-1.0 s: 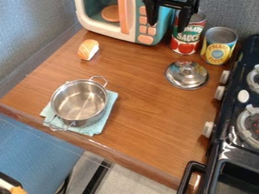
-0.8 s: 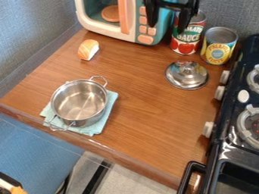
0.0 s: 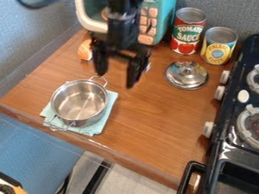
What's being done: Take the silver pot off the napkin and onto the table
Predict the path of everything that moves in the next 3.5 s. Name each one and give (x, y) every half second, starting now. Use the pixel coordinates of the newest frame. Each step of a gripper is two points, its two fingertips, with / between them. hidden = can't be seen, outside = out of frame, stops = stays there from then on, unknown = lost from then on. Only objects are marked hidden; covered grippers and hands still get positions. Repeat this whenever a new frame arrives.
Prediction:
silver pot: (79, 103) (79, 103) (79, 103) (74, 101) (84, 88) (114, 63) (132, 60) (120, 66)
black robot gripper: (101, 76)/(129, 88) (84, 96)/(112, 107) (83, 105)/(104, 114) (90, 107)/(99, 111) (103, 90)/(108, 93) (129, 58)/(134, 61) (149, 58)/(153, 60) (138, 68)/(143, 71)

